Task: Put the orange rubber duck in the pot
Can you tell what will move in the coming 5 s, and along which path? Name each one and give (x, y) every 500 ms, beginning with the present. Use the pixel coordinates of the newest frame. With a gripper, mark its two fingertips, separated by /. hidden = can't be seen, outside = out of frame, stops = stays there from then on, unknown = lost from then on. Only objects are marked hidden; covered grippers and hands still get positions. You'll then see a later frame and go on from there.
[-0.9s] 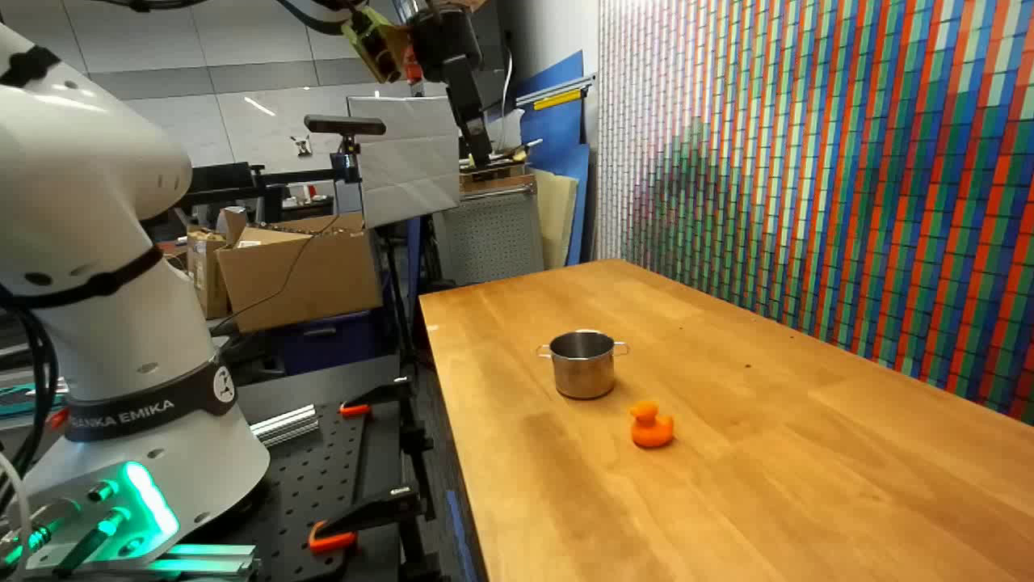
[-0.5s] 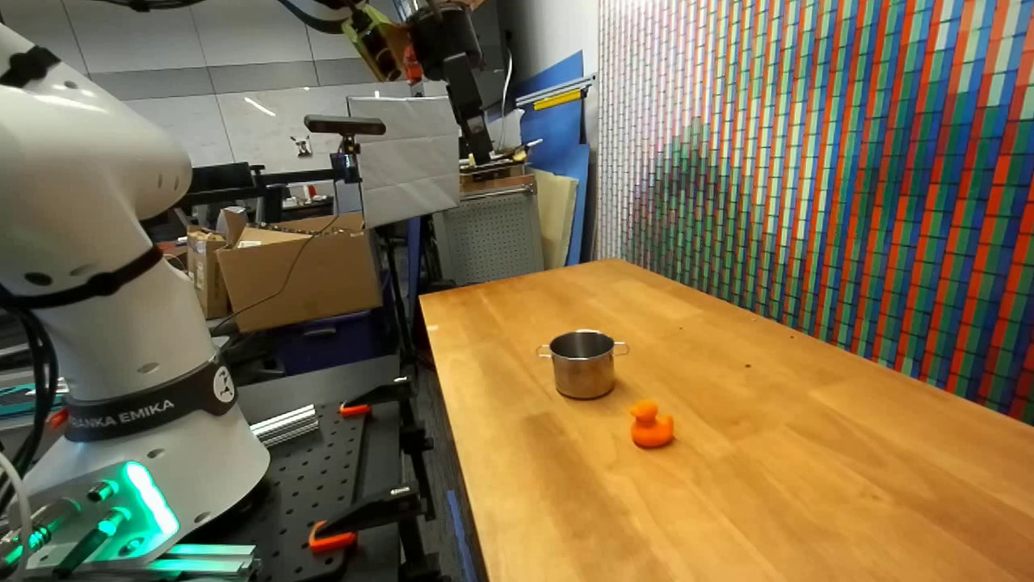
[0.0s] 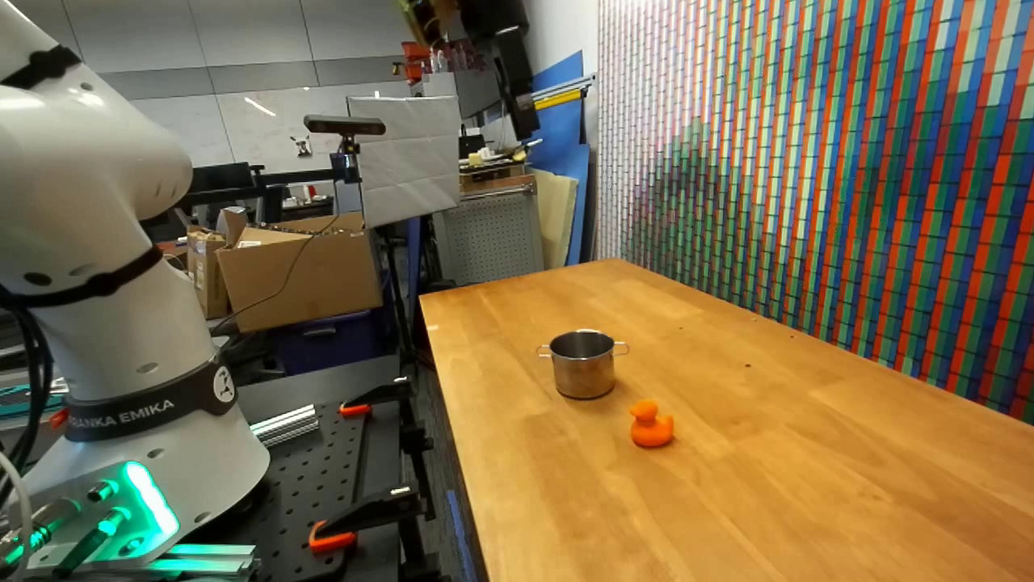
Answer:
orange rubber duck: (651, 427) (651, 427) (651, 427) (651, 427) (651, 427) (651, 427) (650, 427) (630, 340) (597, 290) hidden hidden
gripper: (532, 131)/(525, 140) (613, 167)/(598, 165) (627, 283)/(606, 265) (669, 383)/(637, 353) (656, 429)/(630, 391) (660, 439)/(638, 401) (659, 440)/(651, 421) (639, 370)/(636, 353) (599, 288)/(597, 275) (585, 291)/(587, 272) (596, 222)/(595, 206)

